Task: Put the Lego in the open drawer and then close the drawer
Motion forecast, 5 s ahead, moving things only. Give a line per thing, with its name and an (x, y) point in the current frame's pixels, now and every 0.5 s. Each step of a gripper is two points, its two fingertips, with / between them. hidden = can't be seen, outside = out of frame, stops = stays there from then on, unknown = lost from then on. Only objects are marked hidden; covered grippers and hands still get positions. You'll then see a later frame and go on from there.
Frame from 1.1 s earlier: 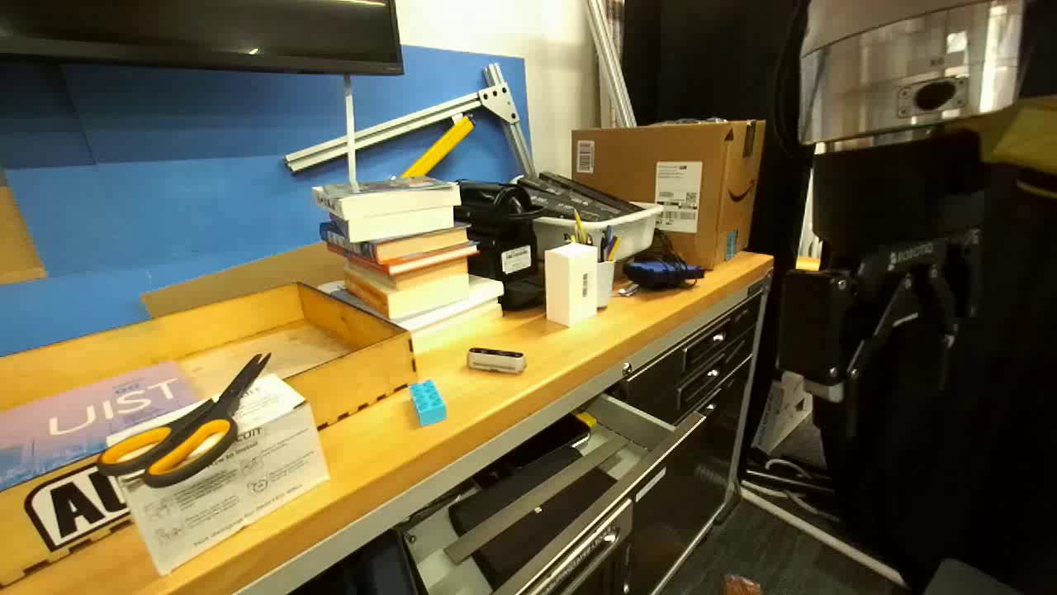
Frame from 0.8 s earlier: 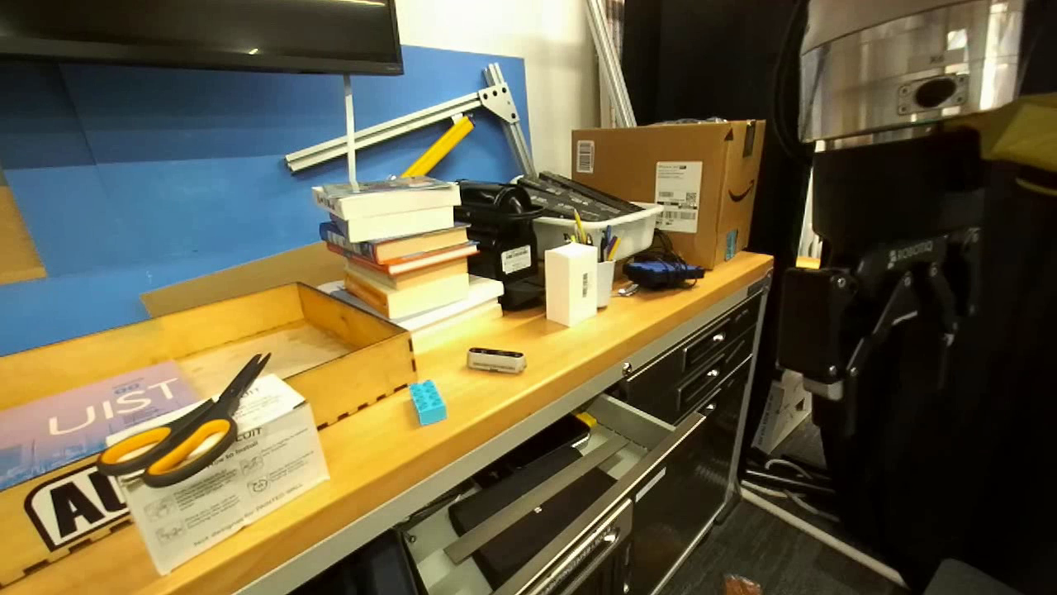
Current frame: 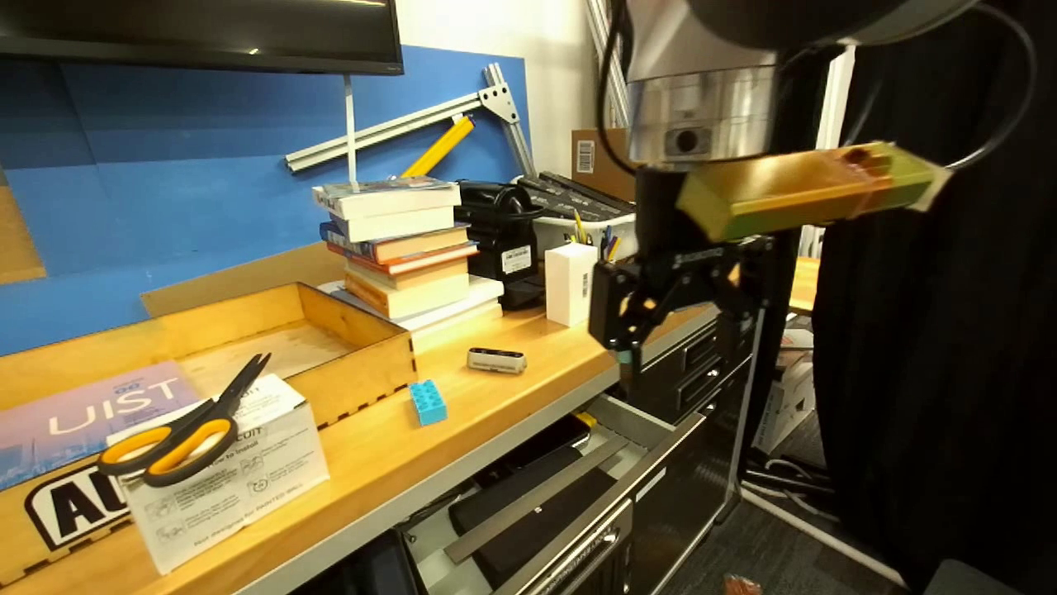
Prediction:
blue Lego brick: (428, 402) (428, 402) (428, 402) (428, 402) (428, 402) (432, 405) (446, 414) (483, 447) (527, 495) (517, 522) (517, 522)
gripper: (724, 354)/(638, 381) (570, 364)/(487, 377) (539, 371)/(459, 378) (520, 377)/(443, 387) (470, 392)/(395, 407) (443, 406)/(405, 414) (450, 412)/(422, 419) (507, 441)/(478, 452) (545, 495)/(516, 507) (542, 503)/(490, 524) (603, 489)/(529, 530)

